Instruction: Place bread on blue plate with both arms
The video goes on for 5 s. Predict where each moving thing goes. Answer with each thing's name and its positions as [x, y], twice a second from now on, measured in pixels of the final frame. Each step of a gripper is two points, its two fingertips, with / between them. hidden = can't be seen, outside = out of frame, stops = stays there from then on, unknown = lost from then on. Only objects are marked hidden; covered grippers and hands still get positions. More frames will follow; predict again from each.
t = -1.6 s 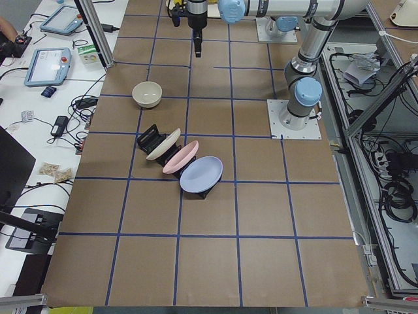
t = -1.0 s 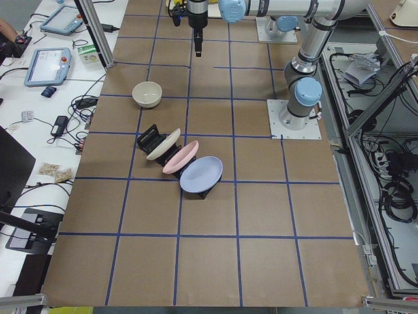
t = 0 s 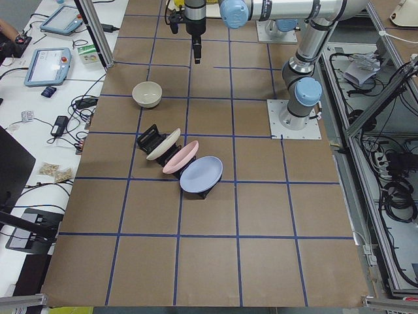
blue plate: [201, 175] [201, 175] [201, 175] [201, 175] [201, 175] [201, 175] [201, 175] [202, 174] [203, 173] [205, 174] [213, 177]
robot's left gripper: [196, 70]/[193, 56] [200, 102]/[195, 86] [213, 144]/[207, 125] [210, 172]/[205, 150] [204, 185]/[200, 164] [204, 192]/[199, 171] [205, 193]/[200, 175] [204, 191]/[201, 181] [205, 189]/[205, 189] [207, 190]/[207, 190] [213, 194]/[213, 194]

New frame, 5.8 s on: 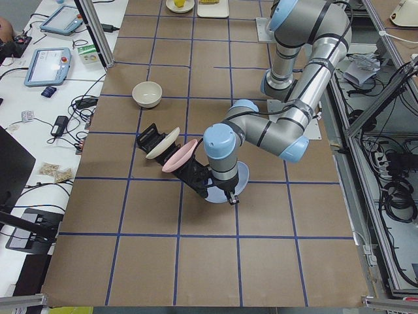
blue plate: [226, 182] [228, 168] [199, 129] [183, 99] [183, 80] [183, 62] [188, 56] [191, 60] stops
robot's left gripper: [234, 198]/[234, 198] [231, 180]/[231, 180] [188, 126]/[188, 126] [175, 86]/[175, 86] [174, 73]/[174, 73] [185, 66]/[185, 66] [193, 68]/[193, 68] [195, 72]/[195, 72] [195, 75]/[195, 75] [187, 72]/[183, 60] [176, 68]/[174, 56]

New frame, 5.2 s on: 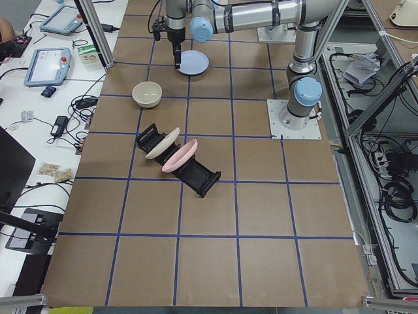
yellow ridged bread: hidden hidden hidden hidden hidden [195, 20] [194, 28] [193, 40] [192, 53] [191, 57] [190, 58]
robot's left gripper: [178, 69]/[177, 57] [189, 65]/[187, 53] [191, 63]/[189, 51] [191, 65]/[189, 53] [191, 65]/[189, 52] [191, 64]/[190, 51] [193, 62]/[192, 49] [193, 63]/[192, 50] [194, 62]/[192, 49] [197, 60]/[195, 47] [200, 58]/[198, 45]
robot's right gripper: outside outside outside [211, 3]/outside outside [199, 7]/[199, 6] [193, 34]/[192, 33] [192, 55]/[192, 54] [192, 61]/[193, 59] [186, 55]/[187, 48] [183, 24]/[183, 16]

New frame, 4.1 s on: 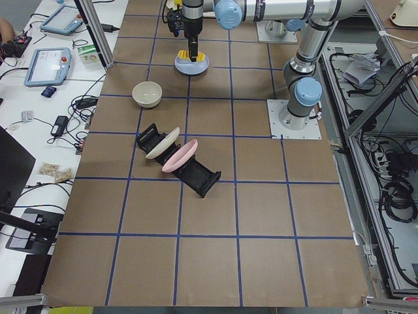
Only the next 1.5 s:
robot's right gripper: [191, 61]/[192, 57] [184, 50]/[185, 43] [185, 14]/[184, 6] outside

